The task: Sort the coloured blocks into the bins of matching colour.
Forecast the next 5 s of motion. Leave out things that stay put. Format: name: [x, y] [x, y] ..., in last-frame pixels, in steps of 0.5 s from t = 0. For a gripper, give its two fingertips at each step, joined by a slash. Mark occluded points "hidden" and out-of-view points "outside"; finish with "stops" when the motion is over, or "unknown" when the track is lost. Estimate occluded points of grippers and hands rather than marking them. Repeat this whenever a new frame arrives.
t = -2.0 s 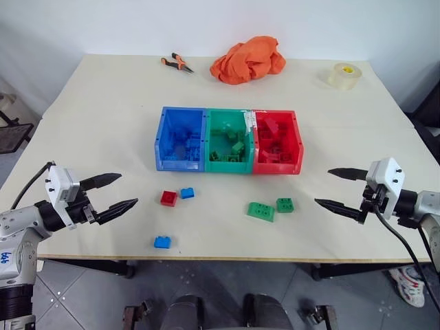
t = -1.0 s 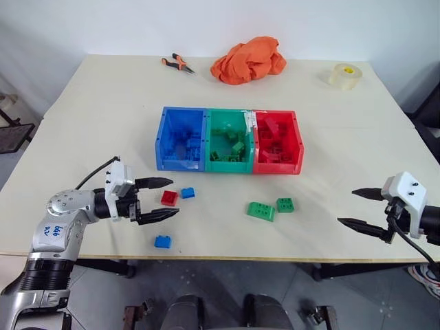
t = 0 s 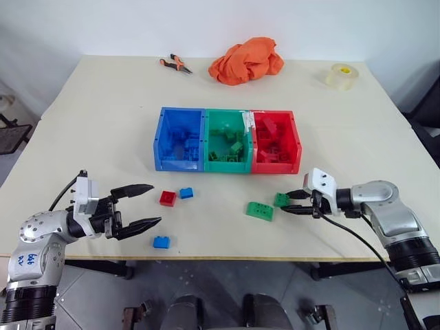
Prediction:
small green block: [282, 200] [242, 161] [214, 135] [215, 136] [216, 135] hidden hidden hidden [215, 137] stops
long green block: [260, 211] [259, 211] [258, 211] [259, 211] [256, 203] [239, 166] [221, 130] [222, 140] [221, 146] stops
left gripper: [154, 187]/[162, 219] [156, 179]/[166, 210] [158, 173]/[169, 203] [161, 171]/[173, 201] [163, 172]/[174, 202] [159, 173]/[172, 204] [155, 175]/[169, 205] [153, 174]/[168, 204] [147, 180]/[163, 209] [145, 206]/[161, 235] [143, 231]/[159, 260]
right gripper: [285, 195]/[280, 208] [256, 145]/[244, 164] [248, 127]/[232, 152] [278, 183]/[270, 212] [260, 185]/[253, 211] [241, 152]/[233, 172] [222, 119]/[213, 132] [237, 135]/[227, 159] [254, 166]/[251, 201] [262, 174]/[262, 207] [269, 181]/[274, 213]

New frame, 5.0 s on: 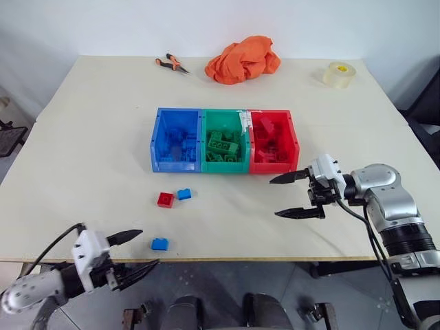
blue block: [159, 244] [162, 214] [165, 176] [168, 138] [177, 141] [178, 148] [178, 149] [178, 149] [180, 149] [182, 149] hidden
red block: [165, 200] [167, 200] [169, 199] [170, 199] [170, 199] [170, 199] [169, 198] [168, 197] [200, 179] [232, 161] [269, 140]
small blue block: [184, 194] [185, 193] [187, 193] [189, 192] [189, 193] [188, 193] [187, 193] [187, 193] [189, 193] [191, 192] [194, 191]
left gripper: [143, 231]/[159, 260] [157, 198]/[171, 221] [163, 163]/[176, 178] [170, 128]/[181, 136] [152, 158]/[168, 175] [124, 199]/[141, 223] [135, 201]/[150, 222] [162, 189]/[174, 206] [194, 174]/[204, 189] [225, 158]/[235, 172] [261, 138]/[269, 150]
right gripper: [269, 181]/[274, 213] [272, 174]/[274, 205] [277, 166]/[276, 196] [282, 157]/[278, 187] [280, 157]/[276, 187] [280, 157]/[276, 188] [280, 159]/[275, 189] [279, 162]/[274, 192] [291, 160]/[283, 188] [302, 157]/[292, 185] [316, 159]/[302, 186]

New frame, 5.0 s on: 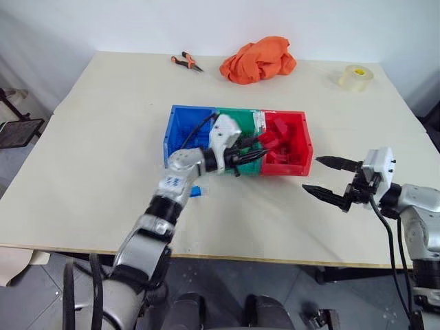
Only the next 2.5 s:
red block: [269, 140] [274, 142] [279, 144] stops
small blue block: [194, 191] [193, 191] [191, 192] [190, 192] [189, 192] [183, 182]
left gripper: [261, 138]/[269, 150] [218, 159]/[228, 175] [176, 180]/[186, 201] [154, 189]/[166, 212] [186, 179]/[197, 199] [189, 175]/[198, 184]
right gripper: [316, 159]/[302, 186] [308, 155]/[296, 182] [301, 151]/[290, 179] [296, 148]/[286, 177] [297, 152]/[287, 181] [303, 154]/[291, 182]

